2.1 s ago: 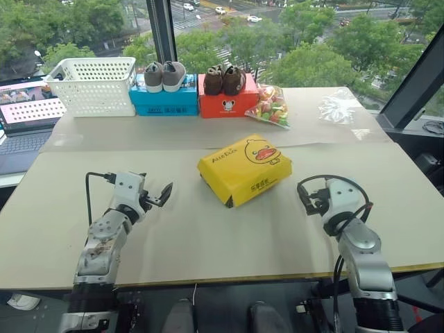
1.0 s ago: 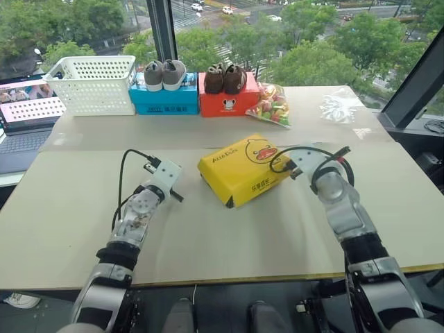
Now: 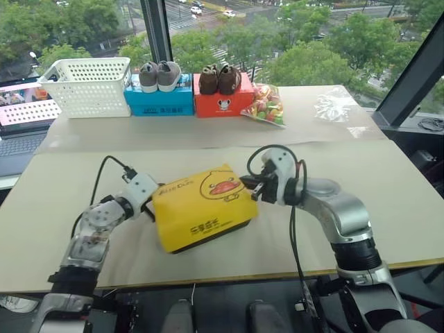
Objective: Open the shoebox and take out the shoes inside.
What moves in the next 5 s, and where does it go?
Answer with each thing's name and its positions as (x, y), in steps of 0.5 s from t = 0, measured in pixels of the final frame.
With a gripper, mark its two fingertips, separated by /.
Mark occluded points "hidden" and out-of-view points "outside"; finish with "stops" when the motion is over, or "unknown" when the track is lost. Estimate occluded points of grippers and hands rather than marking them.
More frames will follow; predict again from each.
yellow duck shoebox: (205, 209) (191, 220) (180, 224) (158, 222) (156, 211) (154, 218) (154, 218) (154, 218) (154, 218) (155, 217) (157, 216)
left gripper: (164, 185)/(160, 195) (146, 189)/(143, 198) (120, 200)/(123, 208) (80, 173)/(88, 199) (46, 150)/(57, 194) (44, 190)/(62, 225) (60, 199)/(79, 231) (76, 208)/(96, 238) (82, 185)/(104, 213) (101, 182)/(121, 209) (105, 177)/(125, 204)
right gripper: (241, 178)/(243, 182) (257, 198)/(256, 200) (233, 214)/(233, 220) (207, 198)/(207, 202) (187, 163)/(188, 165) (180, 193)/(180, 195) (185, 178)/(183, 194) (189, 163)/(186, 194) (177, 175)/(173, 203) (172, 183)/(167, 211) (175, 190)/(172, 213)

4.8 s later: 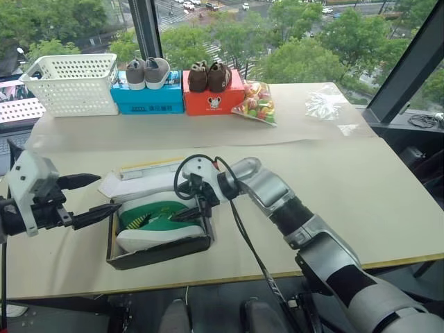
yellow duck shoebox: (156, 216) (160, 216) (155, 196) (172, 194) (179, 193) (181, 191) (181, 190) (176, 191) (177, 191) (181, 190) (181, 190)
green shoe with white sole: (157, 210) (160, 209) (149, 191) (169, 185) (206, 163) (257, 136) (286, 147) (286, 161) (289, 161) (293, 162) (293, 162)
green shoe with white sole: (161, 234) (164, 233) (164, 217) (176, 210) (181, 208) (182, 207) (182, 207) (177, 208) (180, 208) (184, 206) (183, 206)
left gripper: (101, 178)/(122, 204) (109, 176)/(129, 203) (122, 168)/(140, 195) (132, 167)/(148, 194) (138, 163)/(152, 191) (146, 157)/(159, 185) (165, 148)/(178, 176) (158, 152)/(172, 179) (140, 156)/(157, 182) (132, 158)/(152, 184) (130, 163)/(151, 188)
right gripper: (174, 190)/(169, 219) (177, 191)/(175, 204) (173, 165)/(170, 177) (191, 169)/(187, 179) (228, 154)/(223, 161) (275, 133)/(272, 139) (318, 147)/(316, 150) (270, 147)/(265, 165) (202, 156)/(195, 185) (174, 177)/(168, 205) (165, 180)/(158, 206)

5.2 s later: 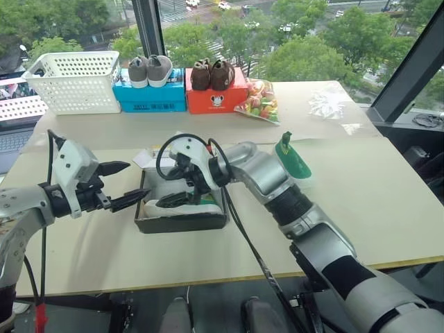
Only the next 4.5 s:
green shoe with white sole: (182, 207) (180, 207) (180, 198) (195, 160) (255, 119) (276, 157) (274, 165) stops
left gripper: (130, 164)/(151, 190) (129, 163)/(150, 189) (129, 162)/(149, 188) (133, 160)/(153, 186) (144, 158)/(162, 184) (158, 155)/(174, 181) (156, 157)/(173, 183) (152, 155)/(170, 179) (143, 146)/(166, 166) (122, 165)/(152, 179)
right gripper: (164, 178)/(155, 204) (164, 192)/(157, 214) (164, 186)/(160, 196) (187, 135)/(183, 139) (244, 97)/(242, 102) (259, 142)/(258, 149) (254, 146)/(239, 156) (271, 142)/(249, 154) (300, 160)/(281, 175) (312, 193)/(287, 201)

